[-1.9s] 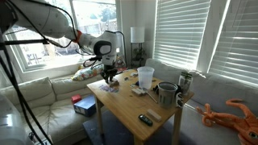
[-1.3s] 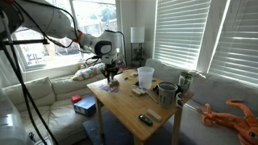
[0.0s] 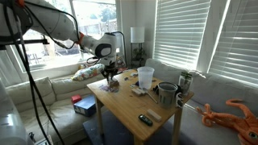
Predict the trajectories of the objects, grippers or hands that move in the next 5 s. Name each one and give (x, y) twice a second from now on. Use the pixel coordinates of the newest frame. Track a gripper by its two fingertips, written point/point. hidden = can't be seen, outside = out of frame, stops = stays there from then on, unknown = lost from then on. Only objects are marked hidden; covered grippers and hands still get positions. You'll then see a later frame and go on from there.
gripper: (108, 81)/(111, 80) (108, 80)/(111, 80) (109, 80)/(112, 80) (108, 80)/(112, 80) (107, 80)/(114, 79) (106, 78)/(116, 76) (108, 77)/(118, 74) (111, 78)/(121, 75) (110, 79)/(120, 76) stops

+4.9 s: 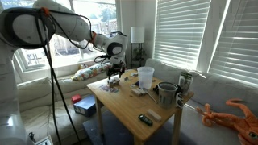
gripper: (110, 80)/(119, 78) (109, 80)/(118, 79) (108, 80)/(118, 79) (109, 80)/(119, 80) (110, 80)/(120, 80) (109, 81)/(119, 81) (109, 81)/(119, 81) (109, 80)/(119, 80) (108, 80)/(118, 81) (109, 77)/(120, 77) (109, 72)/(120, 69)

